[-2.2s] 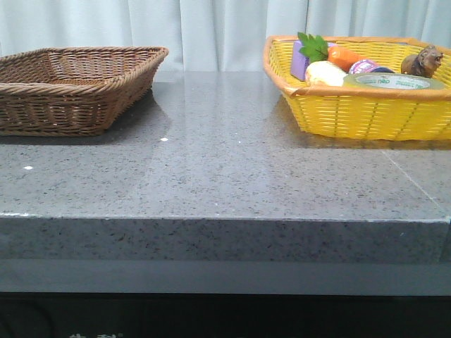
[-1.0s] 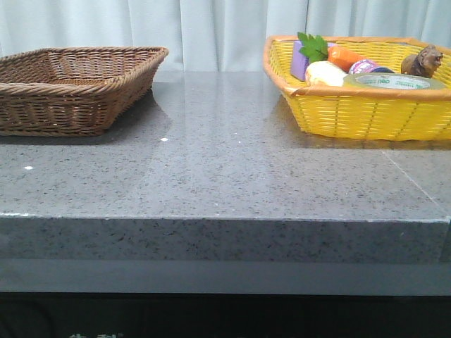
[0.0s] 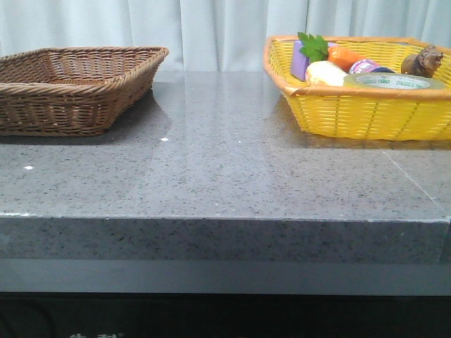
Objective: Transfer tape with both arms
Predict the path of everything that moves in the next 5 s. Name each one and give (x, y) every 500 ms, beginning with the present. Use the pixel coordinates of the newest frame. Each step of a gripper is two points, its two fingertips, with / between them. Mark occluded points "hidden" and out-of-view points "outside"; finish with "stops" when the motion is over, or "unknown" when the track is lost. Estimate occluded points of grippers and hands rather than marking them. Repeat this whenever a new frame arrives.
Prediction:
yellow tape roll: (394, 99) (394, 99) (394, 99) (394, 99) (394, 99) (394, 96) (397, 86) hidden hidden (190, 96) (187, 119)
robot's right gripper: outside outside outside outside (429, 37)/outside (420, 85)/(448, 90) (428, 75)/(446, 78) outside outside (214, 99)/(232, 98) (212, 102)/(233, 100)

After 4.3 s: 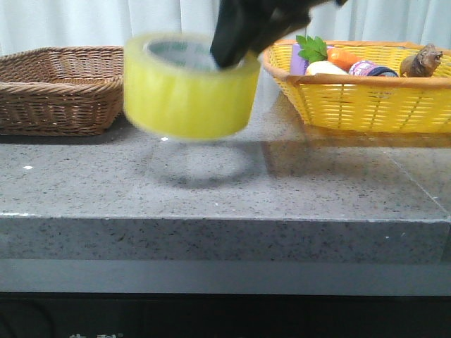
yellow tape roll: (191, 86) (188, 109) (185, 132) (183, 155) (183, 155) (183, 155) (183, 155) (183, 155) (183, 155) (183, 155) (163, 110)
robot's left gripper: outside outside outside outside outside outside outside outside (90, 102)/(141, 91) (121, 133)/(168, 125) (137, 138)/(154, 135)
robot's right gripper: (224, 51)/(242, 52) (214, 104)/(232, 102) (202, 72)/(230, 72) (212, 23)/(212, 23) outside outside stops

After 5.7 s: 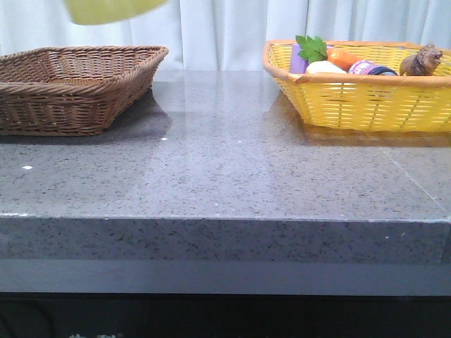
yellow tape roll: (114, 0) (75, 54) (51, 86) stops
robot's left gripper: outside (5, 59)/(21, 57) (1, 51)/(29, 47) outside outside stops

